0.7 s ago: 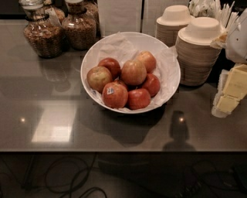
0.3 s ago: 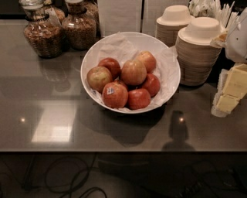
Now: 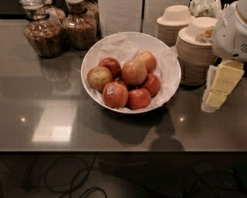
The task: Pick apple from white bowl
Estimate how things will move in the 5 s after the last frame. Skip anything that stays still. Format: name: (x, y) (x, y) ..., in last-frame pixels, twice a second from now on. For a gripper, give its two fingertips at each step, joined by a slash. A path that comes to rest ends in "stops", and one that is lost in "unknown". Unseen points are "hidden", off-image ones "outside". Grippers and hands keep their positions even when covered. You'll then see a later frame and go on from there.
robot gripper with yellow fingers: (207, 110)/(197, 39) (191, 100)/(175, 34) (186, 97)/(167, 32) (180, 96)/(160, 34) (175, 96)/(153, 36) (166, 94)/(143, 40) (157, 92)/(133, 43) (151, 90)/(127, 45) (146, 86)/(123, 44) (148, 85)/(125, 43) (152, 85)/(127, 42)

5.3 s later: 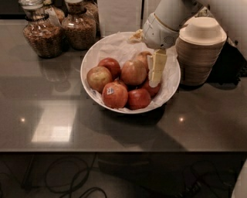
red-yellow apple: (134, 72) (134, 73) (134, 73) (134, 73) (134, 73) (134, 73) (134, 73) (134, 73) (134, 73) (134, 70) (134, 63)
robot gripper with yellow fingers: (153, 85)/(129, 42) (150, 91)/(128, 51) (148, 96)/(124, 54) (149, 95)/(123, 52) (147, 90)/(122, 47) (144, 89)/(122, 50) (137, 85)/(124, 60) (138, 84)/(124, 62) (138, 85)/(125, 62) (138, 81)/(125, 59) (139, 74)/(126, 49)

